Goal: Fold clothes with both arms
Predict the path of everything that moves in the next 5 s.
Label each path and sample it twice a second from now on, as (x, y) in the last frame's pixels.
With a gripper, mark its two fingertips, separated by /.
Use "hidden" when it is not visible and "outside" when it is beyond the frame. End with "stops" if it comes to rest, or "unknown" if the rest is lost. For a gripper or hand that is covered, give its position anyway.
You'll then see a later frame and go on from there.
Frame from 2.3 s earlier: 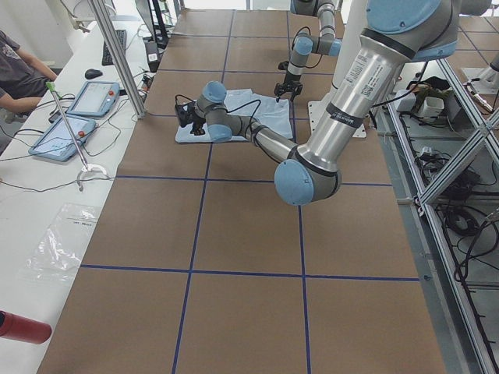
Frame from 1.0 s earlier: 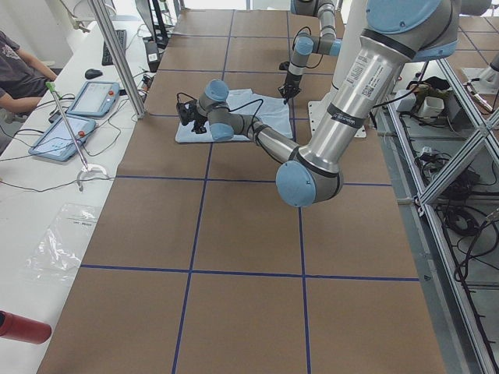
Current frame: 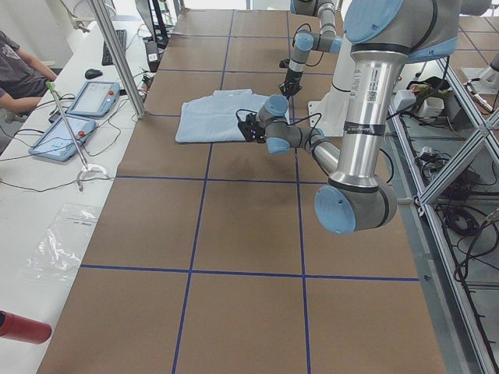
light blue shirt: (232, 118) (232, 118) (232, 118) (232, 118) (233, 117) (234, 116) (231, 116) (227, 117) (222, 117) (218, 116) (214, 115)
robot's left gripper: (253, 139)/(248, 131) (281, 141)/(275, 133) (291, 140)/(284, 132) (295, 141)/(289, 133) (288, 133)/(288, 133) (287, 122)/(287, 122) (289, 102)/(289, 102) (249, 103)/(249, 103) (212, 115)/(212, 115) (192, 127)/(192, 127) (188, 133)/(188, 133)
robot's right gripper: (285, 102)/(285, 102) (286, 103)/(286, 103) (286, 103)/(286, 103) (286, 102)/(286, 102) (286, 102)/(286, 102) (287, 99)/(287, 99) (291, 86)/(291, 86) (256, 82)/(256, 82) (222, 90)/(222, 90) (203, 96)/(204, 96) (198, 98)/(198, 98)

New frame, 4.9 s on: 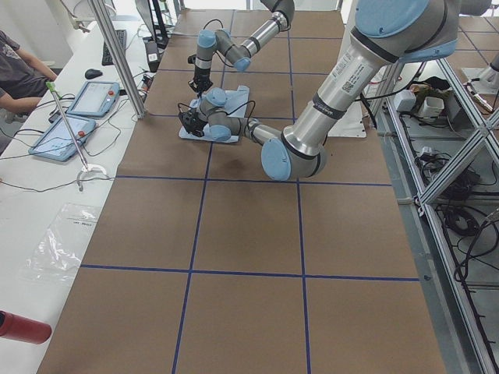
robot's left gripper: (189, 132)/(189, 132) (184, 137)/(182, 131) (178, 142)/(175, 131) (180, 158)/(183, 146) (165, 188)/(172, 176) (154, 218)/(166, 205) (168, 234)/(184, 215) (178, 241)/(195, 219) (178, 248)/(194, 226) (182, 249)/(197, 226) (186, 241)/(201, 218)
robot's right gripper: (199, 98)/(199, 98) (192, 98)/(196, 98) (182, 86)/(196, 83) (195, 67)/(204, 60) (215, 43)/(219, 35) (233, 24)/(235, 16) (242, 18)/(243, 11) (246, 17)/(246, 10) (251, 17)/(250, 10) (250, 15)/(250, 8) (247, 14)/(247, 8)

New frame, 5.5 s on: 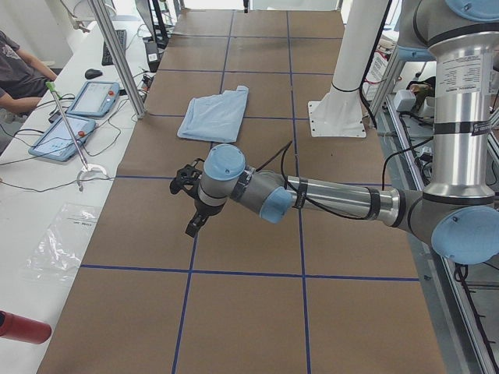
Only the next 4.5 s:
robot's left gripper: (193, 232)/(210, 210) (193, 229)/(210, 207) (193, 229)/(210, 207) (193, 225)/(210, 204) (192, 222)/(210, 201) stops

